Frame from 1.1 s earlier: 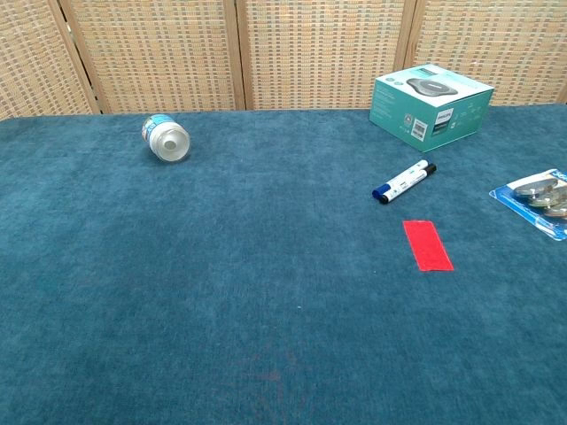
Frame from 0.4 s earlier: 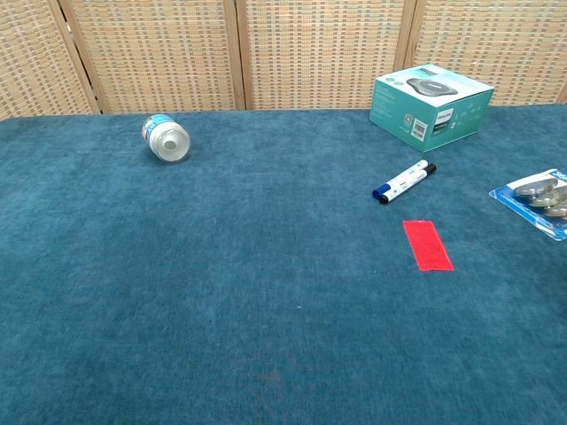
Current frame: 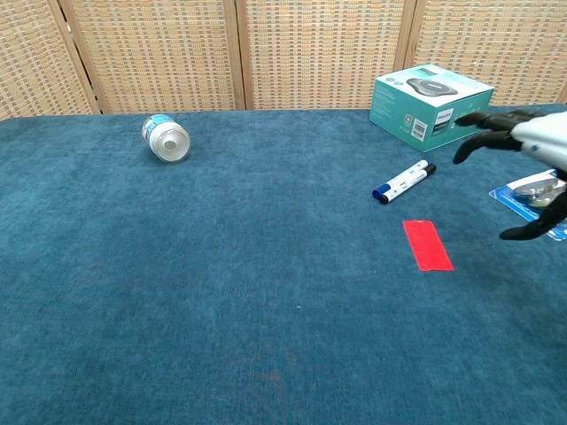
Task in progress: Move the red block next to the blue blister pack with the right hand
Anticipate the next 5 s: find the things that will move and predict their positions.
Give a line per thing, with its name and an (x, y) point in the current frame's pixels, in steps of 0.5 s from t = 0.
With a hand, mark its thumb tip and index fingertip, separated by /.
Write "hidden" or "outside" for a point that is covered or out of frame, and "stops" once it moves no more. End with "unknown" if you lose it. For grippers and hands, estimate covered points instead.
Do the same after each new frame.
red tape strip: (428, 246) (428, 246) (428, 246) (428, 246) (428, 243) (429, 236) (427, 237) (429, 235) (496, 101) (525, 114) hidden
right robot hand: (501, 236)/(455, 161) (439, 253)/(405, 199) (425, 273)/(391, 220) (420, 270)/(389, 218) (421, 254)/(395, 205) (429, 228)/(408, 188) (431, 230)/(430, 227) (431, 223)/(431, 220) (506, 77)/(503, 72) (532, 75)/(553, 37) outside

